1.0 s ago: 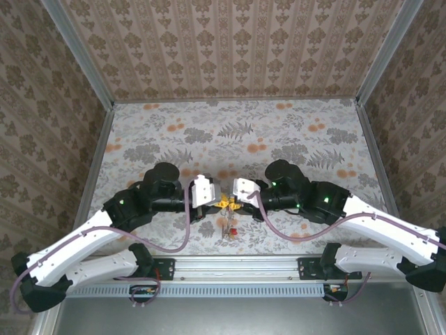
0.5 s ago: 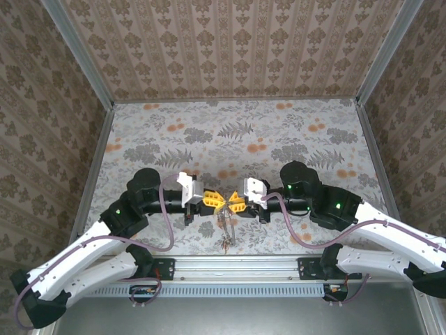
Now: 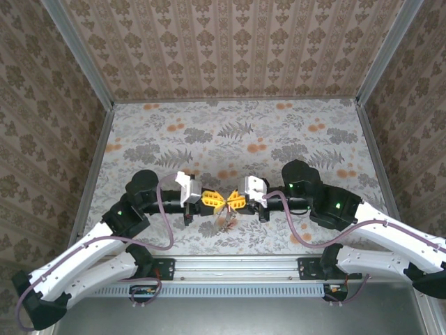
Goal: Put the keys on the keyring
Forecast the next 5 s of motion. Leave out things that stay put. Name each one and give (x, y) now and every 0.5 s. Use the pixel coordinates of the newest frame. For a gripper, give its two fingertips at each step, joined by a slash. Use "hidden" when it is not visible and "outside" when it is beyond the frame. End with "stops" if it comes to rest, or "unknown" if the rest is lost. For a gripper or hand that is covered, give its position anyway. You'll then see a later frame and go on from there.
large metal keyring holder: (226, 216) (224, 222) (227, 219) (221, 216) (222, 227) (222, 221) (220, 212) (218, 216) (216, 220) (217, 219) (222, 211)

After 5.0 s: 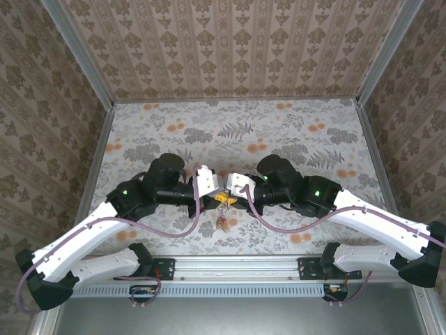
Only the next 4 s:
large metal keyring holder: (222, 211) (220, 221) (212, 219) (213, 216) (223, 208) (222, 207) (240, 207) (243, 206) (243, 206)
key with red tag: (227, 204) (225, 207) (223, 207) (221, 205) (220, 197) (225, 196) (244, 190) (251, 190) (251, 190)
robot's left gripper: (225, 199)/(225, 199) (222, 200)/(222, 201) (223, 201)/(223, 201) (222, 200)/(222, 200) (216, 187)/(216, 188) (222, 189)/(222, 189) (246, 180)/(247, 180) (229, 161)/(246, 176) (143, 162)/(169, 162)
robot's right gripper: (227, 200)/(227, 199) (227, 203)/(227, 201) (225, 204)/(225, 203) (223, 204)/(223, 198) (238, 198)/(245, 180) (258, 178)/(280, 161) (271, 170)/(295, 160) (281, 166)/(306, 159) (294, 168)/(318, 165)

